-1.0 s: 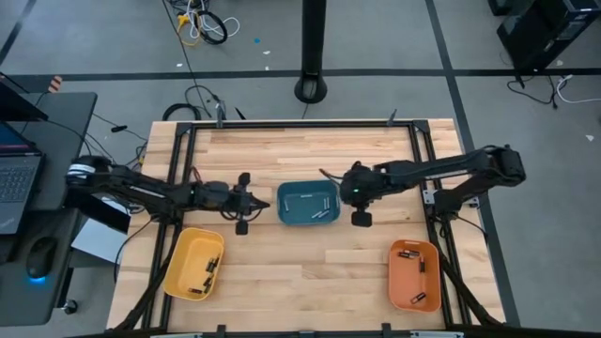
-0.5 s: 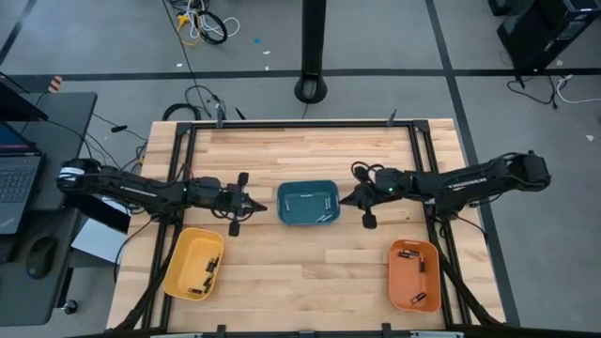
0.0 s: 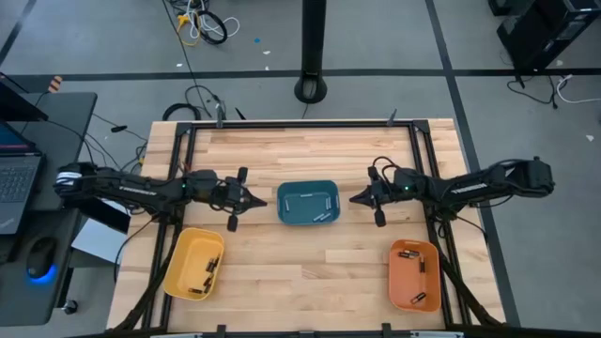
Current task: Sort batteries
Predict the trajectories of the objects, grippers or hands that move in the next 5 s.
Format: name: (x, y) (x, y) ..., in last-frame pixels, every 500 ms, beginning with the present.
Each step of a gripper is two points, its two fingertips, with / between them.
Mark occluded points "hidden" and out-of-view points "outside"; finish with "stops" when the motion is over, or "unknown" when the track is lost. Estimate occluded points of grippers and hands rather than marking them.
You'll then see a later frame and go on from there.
robot's left gripper: (267, 204)/(267, 205) (248, 200)/(248, 200) (236, 195)/(236, 195) (236, 194)/(236, 195) (235, 188)/(235, 189) (235, 183)/(235, 184) stops
robot's right gripper: (349, 201)/(349, 201) (355, 201)/(355, 201) (360, 199)/(360, 199) (373, 195)/(373, 194) (375, 184)/(375, 184) (374, 180)/(375, 178) stops

